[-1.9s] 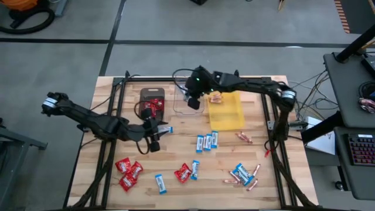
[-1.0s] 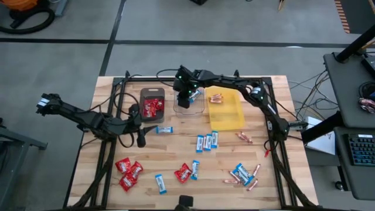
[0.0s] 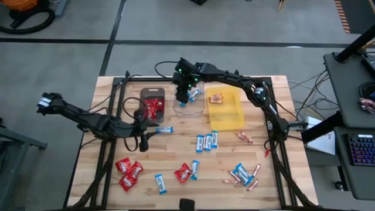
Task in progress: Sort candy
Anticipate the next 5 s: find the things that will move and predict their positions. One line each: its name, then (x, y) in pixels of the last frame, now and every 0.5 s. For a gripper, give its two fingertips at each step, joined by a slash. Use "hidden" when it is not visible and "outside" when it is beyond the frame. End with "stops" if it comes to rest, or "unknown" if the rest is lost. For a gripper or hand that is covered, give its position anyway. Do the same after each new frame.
red candy packet: (135, 171) (135, 171) (135, 171) hidden hidden hidden hidden hidden hidden (156, 105) (156, 104)
robot's left gripper: (160, 126)/(160, 132) (162, 134)/(163, 139) (147, 152)/(149, 158) (140, 163)/(143, 170) (137, 164)/(140, 171) (140, 165)/(141, 166) (144, 162)/(144, 163) (154, 149)/(154, 150) (156, 118)/(156, 119) (155, 101)/(154, 102) (155, 97)/(154, 101)
robot's right gripper: (176, 95)/(177, 90) (183, 112)/(183, 107) (194, 137)/(194, 131) (197, 145)/(197, 139) (197, 145)/(197, 139) (197, 145)/(197, 139) (206, 145)/(206, 139) (217, 153)/(216, 146) stops

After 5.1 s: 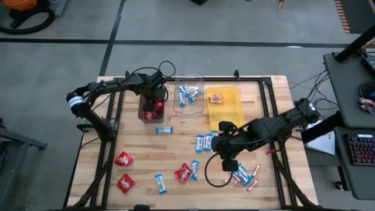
robot's left gripper: (155, 96)/(154, 101) (164, 105)/(164, 109) (169, 125)/(169, 130) (171, 131)/(171, 136) (173, 131)/(172, 135) (173, 131)/(172, 135) (173, 131)/(172, 135) (173, 131)/(172, 135) (172, 131)/(172, 136) (168, 135)/(168, 139) (163, 136)/(163, 140)
robot's right gripper: (217, 153)/(217, 146) (213, 148)/(213, 141) (217, 154)/(219, 148) (237, 170)/(241, 166) (238, 180)/(243, 176) (238, 175)/(242, 171) (236, 173)/(240, 169) (237, 172)/(238, 171) (231, 166)/(232, 165) (209, 133)/(210, 132) (193, 90)/(193, 89)

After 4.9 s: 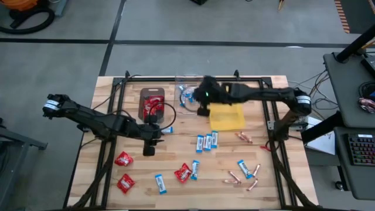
blue wrapped candy bar: (164, 130) (164, 130) (164, 130) (164, 130) (164, 130) (164, 130) (164, 130) hidden hidden hidden (184, 142)
robot's left gripper: (164, 136)/(163, 140) (162, 136)/(162, 140) (163, 136)/(162, 140) (163, 136)/(163, 140) (164, 137)/(164, 141) (166, 133)/(166, 139) (168, 129)/(169, 135) (168, 131)/(168, 133) (174, 138)/(174, 139) (185, 142)/(184, 143) (188, 143)/(188, 144)
robot's right gripper: (196, 96)/(196, 95) (189, 83)/(189, 82) (189, 81)/(189, 80) (188, 83)/(190, 78) (188, 87)/(190, 81) (198, 110)/(199, 103) (201, 122)/(202, 115) (202, 129)/(202, 122) (202, 138)/(202, 131) (190, 144)/(189, 137) (189, 146)/(188, 139)

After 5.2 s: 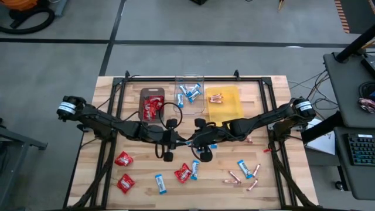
blue wrapped candy bar: (184, 142) (183, 142) (182, 142) (182, 142) (181, 141) (183, 139) (187, 135) hidden hidden hidden hidden
robot's left gripper: (188, 143)/(188, 144) (188, 142)/(188, 144) (186, 141)/(186, 145) (187, 142)/(187, 142) (184, 141)/(184, 141) (186, 141)/(186, 141) (185, 137)/(185, 141) (173, 132)/(173, 139) (166, 129)/(166, 136) stops
robot's right gripper: (188, 145)/(188, 140) (188, 143)/(188, 142) (188, 143)/(188, 143) (189, 140)/(189, 139) (191, 145)/(191, 136) (184, 144)/(183, 137) (184, 140)/(184, 139) (190, 109)/(191, 108) (190, 83)/(190, 82) (187, 80)/(187, 78) (188, 83)/(188, 81)

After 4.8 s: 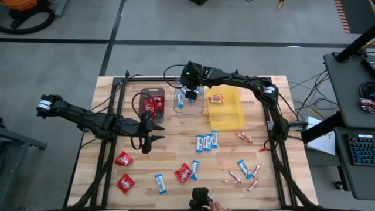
red candy packet: (183, 173) (183, 173) (183, 173) (183, 173) (183, 173) (182, 173) (182, 172) (182, 172) (179, 169) (161, 129) (154, 109)
robot's left gripper: (165, 130)/(165, 137) (165, 130)/(165, 137) (168, 138)/(168, 144) (172, 156)/(170, 162) (177, 165)/(174, 174) (183, 164)/(183, 173) (182, 165)/(182, 174) (181, 169)/(181, 172) (178, 168)/(178, 168) (162, 128)/(162, 128) (149, 105)/(149, 105)
robot's right gripper: (187, 82)/(188, 81) (187, 83)/(189, 78) (189, 97)/(190, 92) (197, 131)/(198, 126) (206, 154)/(207, 149) (211, 158)/(212, 153) (211, 158)/(212, 152) (211, 158)/(212, 152) (211, 157)/(212, 152) (210, 154)/(211, 149) (207, 137)/(209, 132)

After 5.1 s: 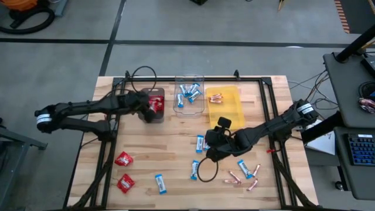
robot's left gripper: (150, 106)/(150, 106) (154, 108)/(155, 108) (153, 106)/(156, 109) (161, 111)/(163, 115) (165, 120)/(167, 124) (166, 120)/(167, 124) (167, 121)/(168, 126) stops
robot's right gripper: (207, 135)/(209, 131) (207, 135)/(210, 130) (207, 137)/(210, 132) (209, 152)/(210, 148) (219, 165)/(222, 161) (230, 169)/(234, 165) (229, 174)/(233, 171) (231, 177)/(233, 174) (226, 171)/(226, 170) (215, 139)/(215, 138) (216, 108)/(216, 108)

